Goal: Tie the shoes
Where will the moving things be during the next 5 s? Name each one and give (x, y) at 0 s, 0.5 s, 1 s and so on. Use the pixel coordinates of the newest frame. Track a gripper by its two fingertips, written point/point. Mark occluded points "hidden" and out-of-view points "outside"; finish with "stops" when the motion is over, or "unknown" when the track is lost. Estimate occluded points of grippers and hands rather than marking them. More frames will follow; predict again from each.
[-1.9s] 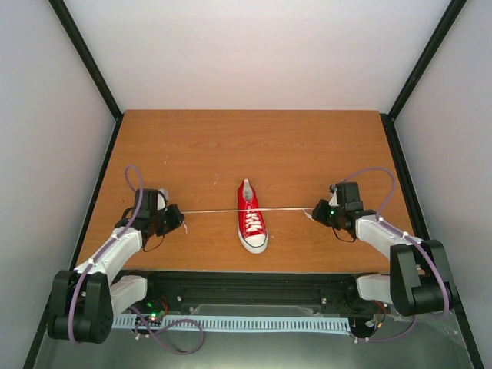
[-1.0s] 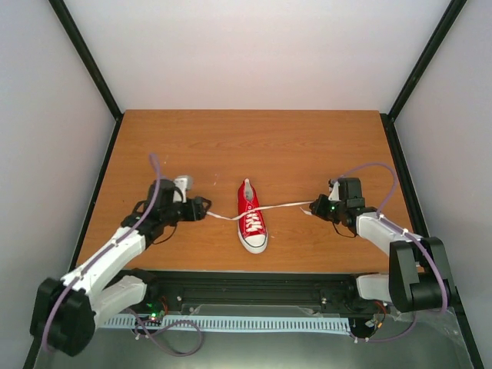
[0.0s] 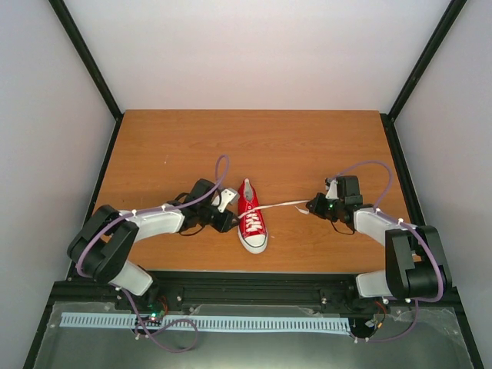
white shoelace: (255, 214) (255, 213) (255, 211) (248, 208) (246, 211) stops
robot's left gripper: (233, 218)/(240, 222) (236, 221)/(238, 222) (244, 209)/(245, 209) (245, 205)/(245, 205) (245, 205)/(246, 205) (248, 206)/(248, 206) (250, 205)/(250, 206) (251, 203)/(251, 203) (247, 199)/(253, 202) (220, 193)/(233, 196) (215, 194)/(230, 194)
robot's right gripper: (307, 205)/(308, 205) (307, 205)/(308, 205) (308, 198)/(308, 198) (240, 163)/(247, 164) (261, 188)/(273, 187) (251, 208)/(261, 200) (243, 212)/(250, 202) (243, 211)/(247, 207) (248, 207)/(248, 207) stops

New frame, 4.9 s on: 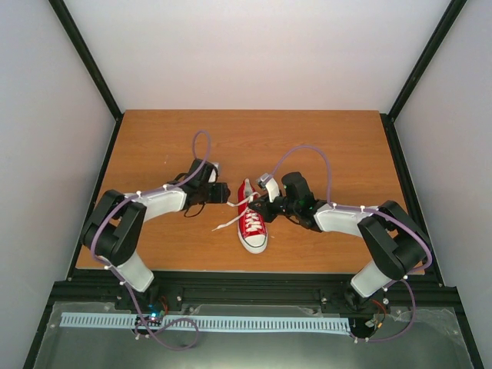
robot's left gripper: (215, 193)/(229, 193) (221, 194)/(227, 195) (218, 193)/(218, 193) (251, 223)/(251, 223) (265, 226)/(275, 237) (235, 201)/(246, 203) (243, 198)/(253, 198) (250, 197)/(250, 197) stops
robot's right gripper: (248, 205)/(249, 205) (248, 206)/(248, 206) (248, 206)/(248, 205) (246, 203)/(246, 203) (246, 204)/(246, 204) (246, 205)/(246, 205) (246, 206)/(246, 206) (246, 206)/(246, 206) (255, 210)/(267, 201) (252, 223)/(261, 215) (256, 220)/(258, 218)

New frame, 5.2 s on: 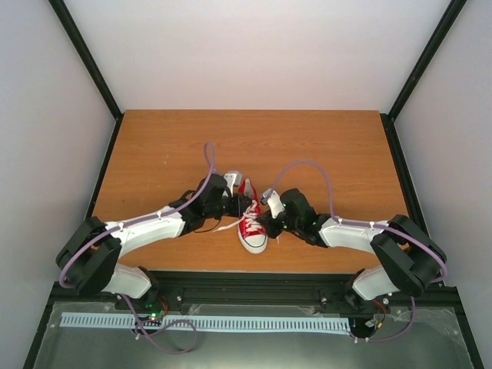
robot's left gripper: (250, 201)/(251, 201) (255, 212)/(255, 212) (248, 226)/(253, 229) (234, 215)/(247, 218) (235, 213)/(243, 213) (232, 205)/(240, 204) (232, 212)/(243, 214) (241, 220)/(244, 220) (241, 213)/(242, 214) (248, 215)/(249, 215) (251, 233)/(251, 233)
robot's right gripper: (257, 219)/(257, 219) (256, 208)/(257, 207) (256, 210)/(256, 210) (257, 211)/(257, 211) (256, 212)/(256, 212) (255, 212)/(255, 212) (255, 212)/(255, 212) (255, 213)/(255, 213) (259, 218)/(259, 218) (261, 219)/(261, 219) (259, 211)/(259, 211)

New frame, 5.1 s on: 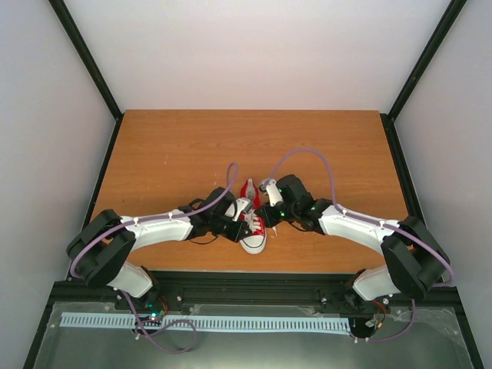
robot's left gripper: (251, 234)/(251, 234) (244, 225)/(252, 228) (230, 210)/(240, 211) (236, 209)/(245, 210) (238, 213)/(246, 215) (238, 212)/(246, 214) (241, 213)/(249, 214) (244, 214)/(250, 214) (245, 213)/(252, 214) stops

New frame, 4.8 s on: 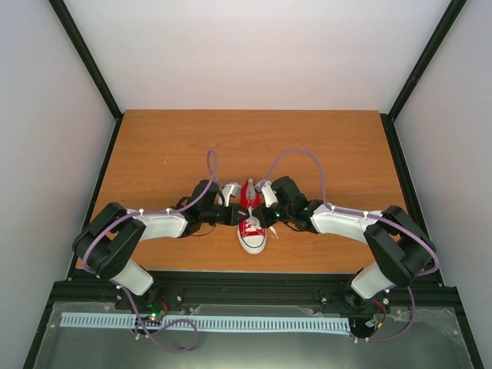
robot's left gripper: (250, 214)/(250, 214) (247, 208)/(248, 208) (247, 208)/(247, 208) (245, 210)/(246, 210) (238, 208)/(238, 208) (227, 205)/(228, 205) (221, 205)/(221, 205) (222, 204)/(223, 204) (212, 198)/(228, 197) (204, 208)/(224, 205) (151, 181)/(169, 167)
robot's right gripper: (252, 213)/(252, 213) (255, 209)/(265, 204) (246, 225)/(260, 216) (254, 208)/(254, 208) (263, 199)/(264, 199) (270, 203)/(271, 203) (273, 206)/(273, 206) (264, 192)/(264, 192) (253, 188)/(269, 185) (271, 199)/(288, 200) (318, 173)/(342, 180)

